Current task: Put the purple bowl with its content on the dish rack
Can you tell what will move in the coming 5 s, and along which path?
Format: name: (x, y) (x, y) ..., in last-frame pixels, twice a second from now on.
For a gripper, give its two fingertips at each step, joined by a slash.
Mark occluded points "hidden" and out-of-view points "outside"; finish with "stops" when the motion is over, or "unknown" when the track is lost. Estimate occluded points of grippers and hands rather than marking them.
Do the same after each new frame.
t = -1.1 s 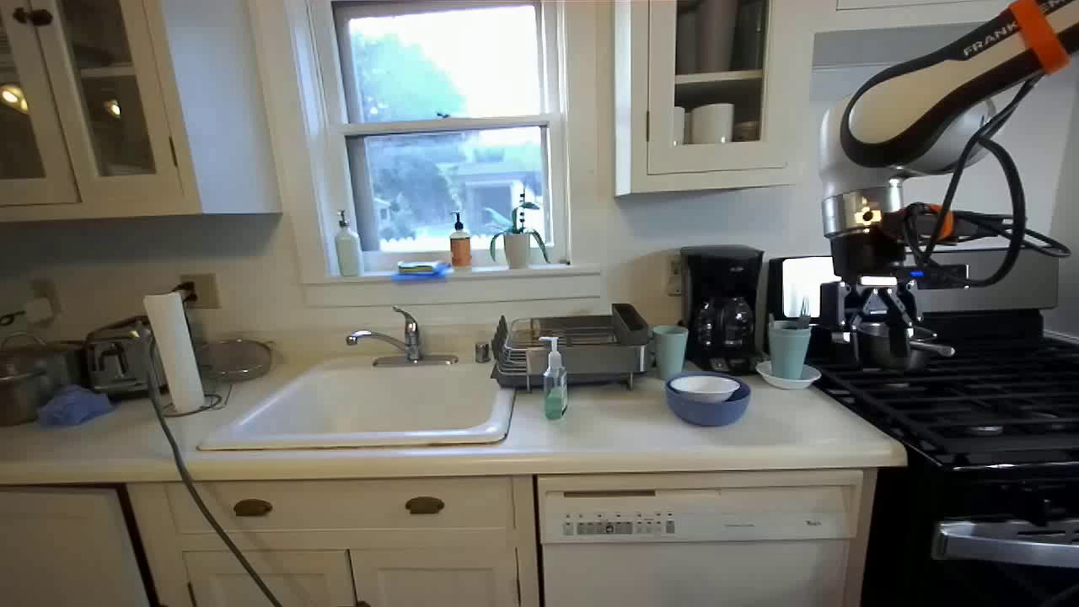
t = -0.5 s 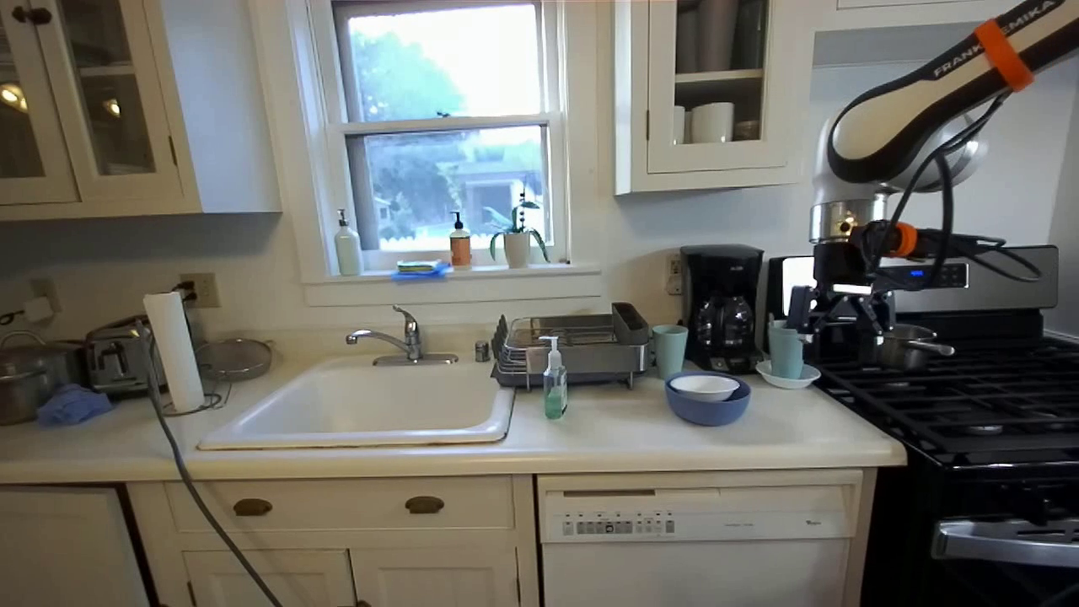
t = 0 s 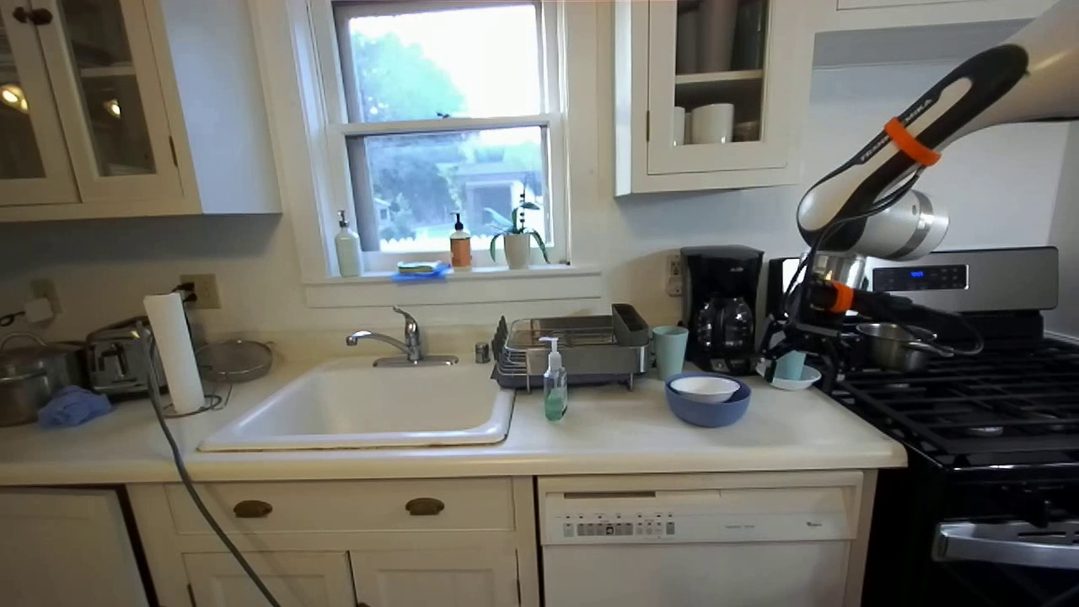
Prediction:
purple bowl: (708, 400) (708, 400) (708, 400) (708, 400) (708, 398) (707, 396) (690, 391) (657, 365) (617, 332) (592, 301) (590, 309)
small white bowl: (705, 393) (705, 393) (705, 393) (705, 393) (706, 392) (708, 389) (689, 382) (656, 356) (619, 324) (595, 294) (594, 302)
gripper: (825, 391)/(770, 381) (802, 399)/(752, 380) (791, 406)/(749, 388) (776, 407)/(744, 392) (765, 407)/(748, 399) (750, 405)/(747, 403) (735, 392)/(732, 390) (706, 371)/(702, 370) (649, 329)/(646, 328) (623, 307)/(622, 306) (617, 307)/(615, 306)

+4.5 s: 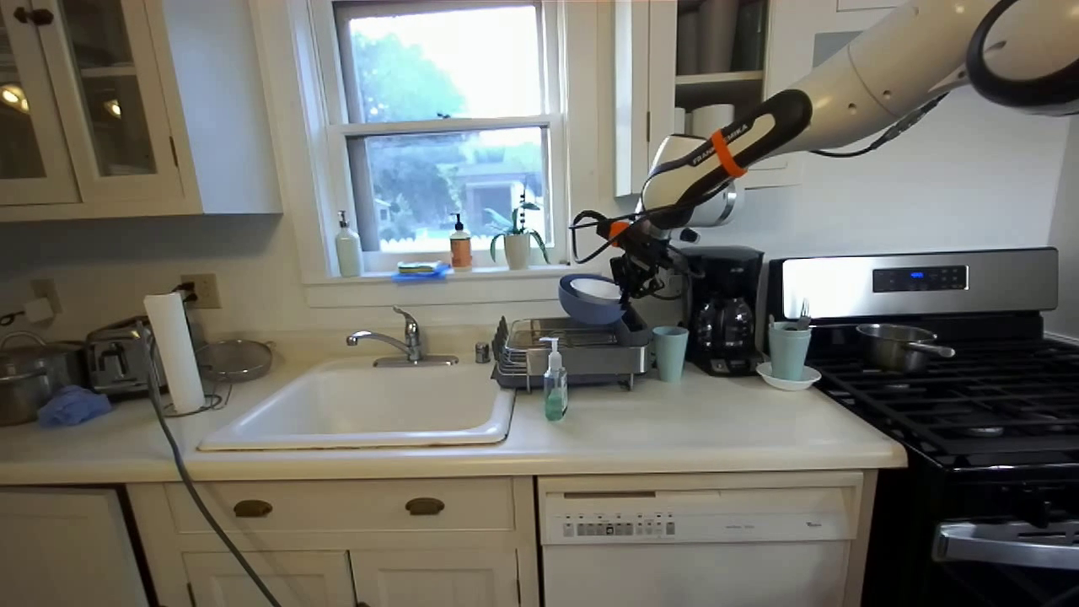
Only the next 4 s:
purple bowl: (592, 300) (590, 309) (589, 317) (582, 320) (584, 321) (585, 322) (587, 324) (588, 331) (589, 337)
small white bowl: (595, 293) (594, 302) (594, 310) (587, 314) (589, 316) (590, 317) (592, 319) (591, 325) (590, 330)
gripper: (624, 307)/(623, 306) (617, 307)/(615, 306) (622, 321)/(620, 320) (605, 325)/(604, 324) (605, 326)/(604, 325) (604, 328)/(603, 327) (605, 331)/(604, 330) (609, 332)/(604, 326) (612, 331)/(598, 314)

